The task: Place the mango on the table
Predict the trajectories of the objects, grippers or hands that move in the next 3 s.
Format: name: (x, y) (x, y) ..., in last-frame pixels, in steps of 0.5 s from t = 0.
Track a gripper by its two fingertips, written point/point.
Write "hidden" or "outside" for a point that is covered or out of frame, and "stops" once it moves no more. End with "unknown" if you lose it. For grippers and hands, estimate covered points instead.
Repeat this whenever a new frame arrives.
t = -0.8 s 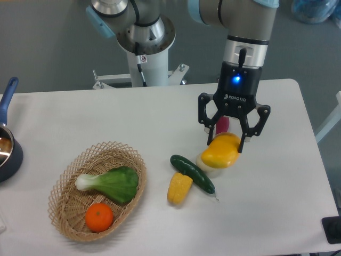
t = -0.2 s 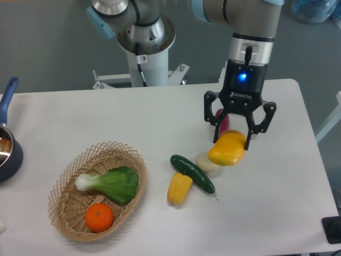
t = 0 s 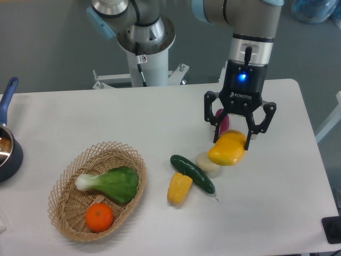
yellow mango: (228, 148) (229, 153) (232, 169) (236, 187) (239, 201) (237, 202) (234, 205)
gripper: (240, 147)/(225, 144) (242, 150)/(227, 147) (244, 169)/(232, 163) (254, 188)/(243, 182) (252, 200)/(241, 194) (251, 201)/(235, 192) (260, 203)/(233, 187)

